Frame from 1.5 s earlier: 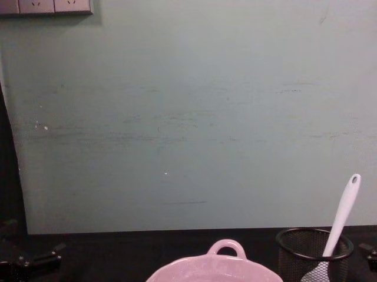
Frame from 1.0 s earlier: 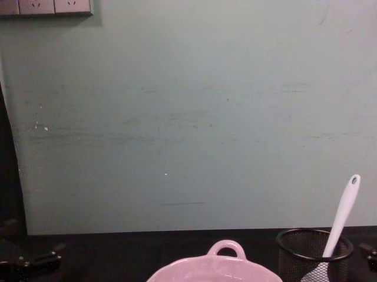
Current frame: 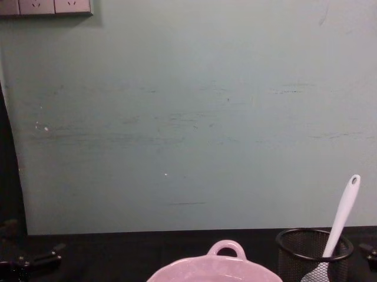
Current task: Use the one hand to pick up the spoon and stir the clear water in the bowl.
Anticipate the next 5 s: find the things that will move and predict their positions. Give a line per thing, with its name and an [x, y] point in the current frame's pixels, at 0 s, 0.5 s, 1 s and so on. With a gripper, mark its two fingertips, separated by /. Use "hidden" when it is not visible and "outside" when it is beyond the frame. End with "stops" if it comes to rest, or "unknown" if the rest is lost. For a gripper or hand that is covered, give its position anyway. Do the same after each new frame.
white silicone spatula: [330, 244] [330, 244] [330, 244] [330, 244] [330, 244] [330, 244] [331, 241] [330, 225] [318, 179] [307, 154] [299, 156]
robot's right gripper: [364, 249]/outside [368, 241]/outside [371, 212]/outside [339, 189]/[369, 209] [326, 176]/[349, 203] [329, 176]/[343, 191] [340, 180]/[343, 183] [332, 156]/[336, 158] [306, 100]/[310, 101] [288, 70]/[292, 71] [288, 70]/[292, 71]

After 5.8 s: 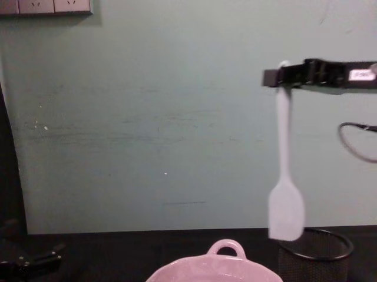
white silicone spatula: [285, 159] [241, 196] [196, 233] [188, 236] [213, 229] [220, 241] [184, 241] [188, 233] [208, 231] [212, 239] [184, 245]
robot's right gripper: [267, 79]/[271, 79] [188, 114]/[192, 114] [176, 155]/[180, 154] [167, 161]/[172, 160] [195, 154]/[199, 153] [205, 165]/[209, 164] [167, 166]/[172, 165] [161, 158]/[166, 157] [195, 156]/[199, 156] [196, 166]/[200, 165] [161, 168]/[166, 166]

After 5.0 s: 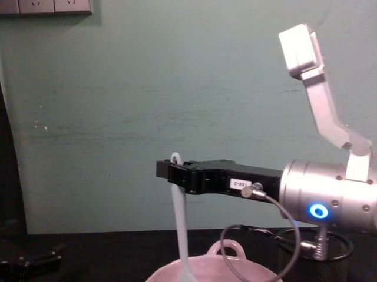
white silicone spatula: [184, 245] [196, 242] [209, 239] [216, 236] [201, 234] [187, 231] [205, 238] [216, 243] [194, 237] [193, 230] [218, 235]
robot's right gripper: [161, 168]/[166, 166] [157, 157]/[162, 156] [198, 154]/[203, 154] [196, 160]/[200, 160] [154, 161]/[159, 160] [166, 157]/[170, 157] [205, 160]/[210, 159] [193, 168]/[198, 167] [156, 166]/[161, 165] [171, 155]/[176, 155] [207, 159]/[212, 158]

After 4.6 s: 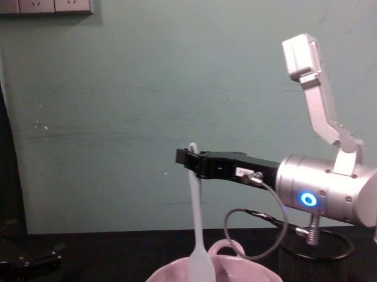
white silicone spatula: [199, 228] [223, 236] [209, 249] [178, 241] [191, 232] [223, 231] [211, 244] [173, 235] [189, 228] [202, 230] [211, 234]
robot's right gripper: [181, 155]/[185, 154] [211, 160]/[215, 159] [187, 174]/[192, 173] [152, 164]/[158, 163] [165, 159]/[170, 158] [202, 156]/[206, 155] [189, 167]/[194, 166] [142, 159]/[147, 158] [164, 155]/[168, 154] [200, 157]/[205, 156] [203, 158]/[208, 157]

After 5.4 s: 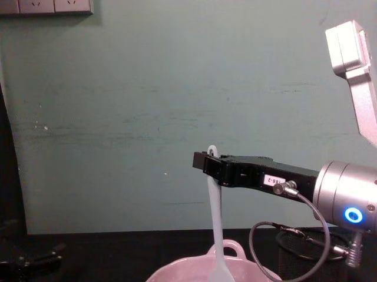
white silicone spatula: [219, 238] [220, 203] [221, 169] [261, 156] [328, 158] [322, 198] [324, 220] [323, 231] [322, 237] [325, 240] [326, 241]
robot's right gripper: [198, 159]/[203, 158] [197, 115]/[202, 115] [198, 75]/[203, 76] [245, 63]/[250, 64] [317, 79]/[322, 79] [325, 120]/[329, 122] [331, 149]/[335, 151] [328, 160]/[332, 163] [325, 167]/[331, 171] [331, 187]/[350, 200] [340, 197]/[370, 216]

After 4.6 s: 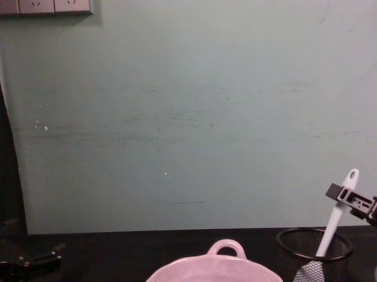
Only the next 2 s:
robot's right gripper: [332, 190]/[354, 205] [345, 207]/outside outside [350, 249]/outside [350, 248]/outside

